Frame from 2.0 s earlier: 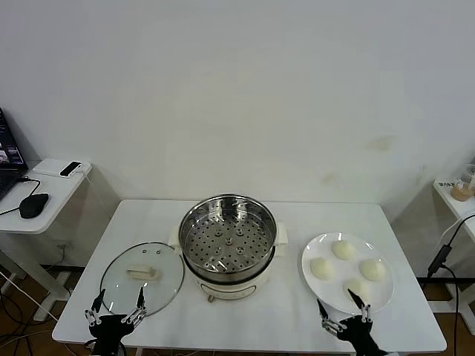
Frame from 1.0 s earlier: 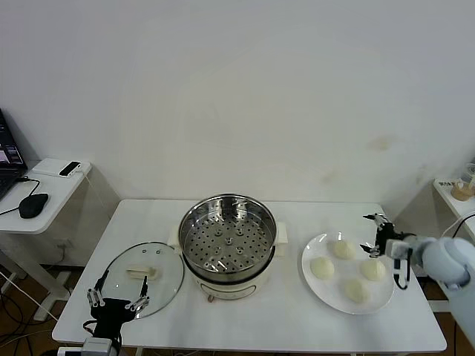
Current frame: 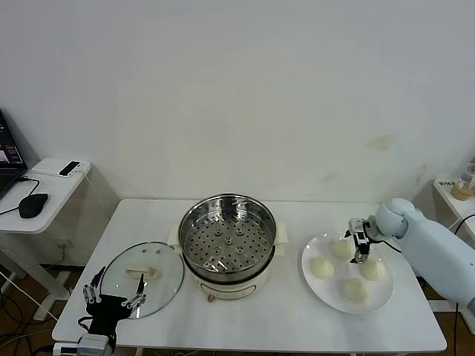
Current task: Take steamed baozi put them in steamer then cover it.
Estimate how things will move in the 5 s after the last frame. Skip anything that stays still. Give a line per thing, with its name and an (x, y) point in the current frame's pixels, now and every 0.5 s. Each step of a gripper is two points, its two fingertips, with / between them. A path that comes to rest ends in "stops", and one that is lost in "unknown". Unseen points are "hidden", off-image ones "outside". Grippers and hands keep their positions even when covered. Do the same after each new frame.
white baozi: (344, 249) (342, 248) (341, 243) (343, 235) (315, 204) (263, 184) (227, 200) (228, 212) (227, 216) stops
robot's left gripper: (104, 268)/(141, 274) (103, 268)/(140, 274) (103, 267)/(140, 273) (103, 265)/(140, 271) (102, 265)/(139, 271) (93, 264)/(132, 270) (86, 264)/(126, 269) (84, 263)/(124, 268) (84, 261)/(124, 266) (82, 254)/(123, 260) (84, 249)/(124, 256)
robot's right gripper: (348, 238)/(351, 262) (345, 238)/(348, 261) (344, 241)/(347, 259) (346, 229)/(349, 248) (317, 193)/(321, 213) (258, 175)/(266, 195) (223, 193)/(237, 208) (221, 207)/(238, 217) (217, 210)/(240, 222) (234, 185)/(253, 206) (308, 192)/(319, 219)

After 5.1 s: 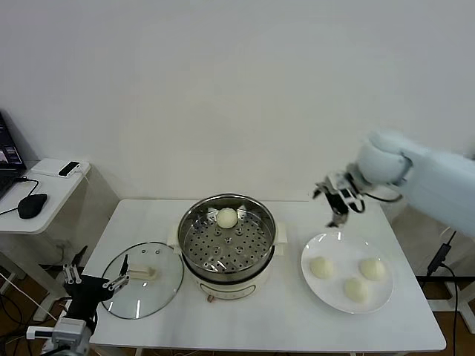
white baozi: (321, 268) (321, 268) (321, 268) (320, 268) (322, 266) (321, 251) (308, 217) (254, 202) (212, 224) (200, 235) (200, 237)
robot's right gripper: (318, 201)/(329, 229) (335, 240)/(344, 268) (329, 253)/(336, 279) (321, 255)/(327, 280) (322, 257)/(326, 278) (328, 250)/(332, 268) (309, 203)/(313, 223) (251, 190)/(254, 211) (213, 215)/(215, 236) (202, 225)/(203, 245) (204, 215)/(204, 242)

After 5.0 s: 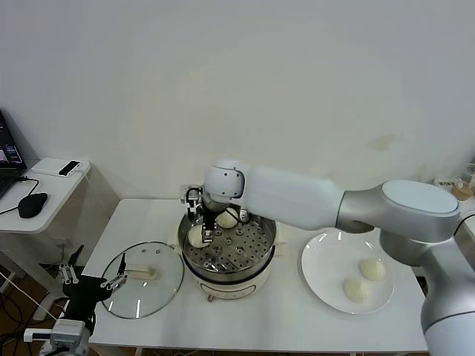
white baozi: (356, 290) (356, 290) (356, 290) (356, 290) (356, 290) (356, 289) (349, 276) (334, 250) (319, 223) (295, 220) (264, 234)
robot's left gripper: (82, 248)/(122, 255) (85, 245)/(125, 252) (88, 246)/(127, 254) (92, 249)/(130, 257) (91, 252)/(129, 260) (89, 253)/(127, 261) (89, 252)/(127, 260) (90, 251)/(128, 259) (90, 249)/(128, 257) (84, 251)/(123, 258) (77, 250)/(117, 257)
robot's right gripper: (204, 215)/(204, 242) (240, 196)/(247, 224) (314, 212)/(324, 241) (361, 258)/(371, 288) (363, 275)/(371, 304) (355, 273)/(361, 300) (356, 277)/(361, 297) (355, 269)/(360, 288) (334, 223)/(338, 242) (275, 194)/(282, 212) (227, 221)/(239, 238)

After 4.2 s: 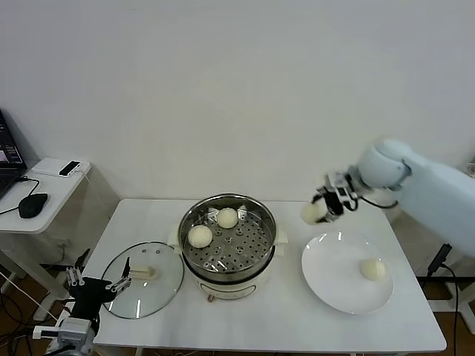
white baozi: (313, 212) (283, 226) (252, 239) (221, 253) (222, 255) (222, 257) stops
robot's left gripper: (88, 250)/(127, 258) (81, 251)/(120, 258) (76, 249)/(117, 255) (76, 249)/(117, 255) (77, 249)/(117, 255) (79, 246)/(119, 253) (87, 243)/(126, 252) (89, 247)/(127, 256) stops
robot's right gripper: (313, 203)/(318, 222) (251, 203)/(260, 221) (218, 233)/(231, 248) (215, 246)/(232, 258) (215, 246)/(239, 260) (231, 212)/(253, 234) (300, 200)/(314, 227) (359, 236)/(368, 264) (383, 251)/(390, 278) (381, 260)/(386, 286) (372, 258)/(377, 284)

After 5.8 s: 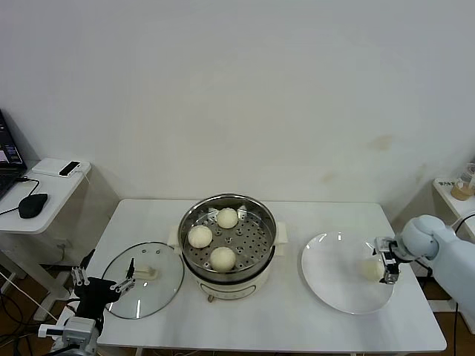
white baozi: (373, 269) (373, 269) (353, 252) (328, 230) (298, 213) (254, 221) (245, 231) (246, 234) stops
robot's right gripper: (376, 256)/(381, 282) (375, 260)/(379, 282) (379, 260)/(382, 278) (362, 230)/(365, 248) (300, 201)/(302, 221) (255, 212)/(257, 232) (249, 221)/(250, 240) (250, 223)/(251, 243) (250, 212)/(249, 240) (248, 190)/(241, 219) (277, 171)/(255, 194)

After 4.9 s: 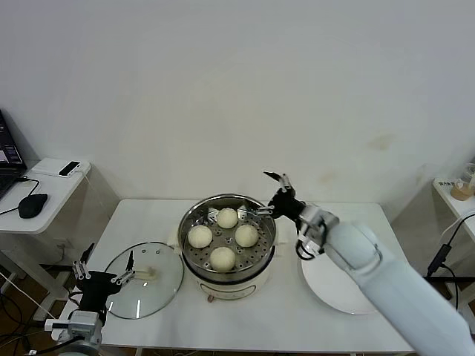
glass lid with cream handle: (142, 280) (142, 280) (142, 280) (142, 280) (142, 280) (142, 280) (142, 280) (139, 279) (131, 278) (111, 272) (91, 262)
robot's left gripper: (93, 245)/(130, 251) (89, 246)/(124, 256) (117, 259)/(132, 278) (135, 267)/(139, 286) (137, 264)/(139, 283) (135, 253)/(136, 271) (137, 246)/(139, 264) (138, 254)/(139, 261) (134, 255)/(135, 256) (110, 249)/(111, 250) (86, 227)/(87, 229)
robot's right gripper: (267, 173)/(247, 198) (343, 189)/(312, 201) (393, 228)/(359, 232) (406, 246)/(371, 247) (408, 252)/(372, 254) (405, 256)/(369, 258) (403, 258)/(367, 260) (397, 257)/(362, 259) (392, 255)/(358, 258) (388, 248)/(353, 253) (383, 249)/(349, 255)

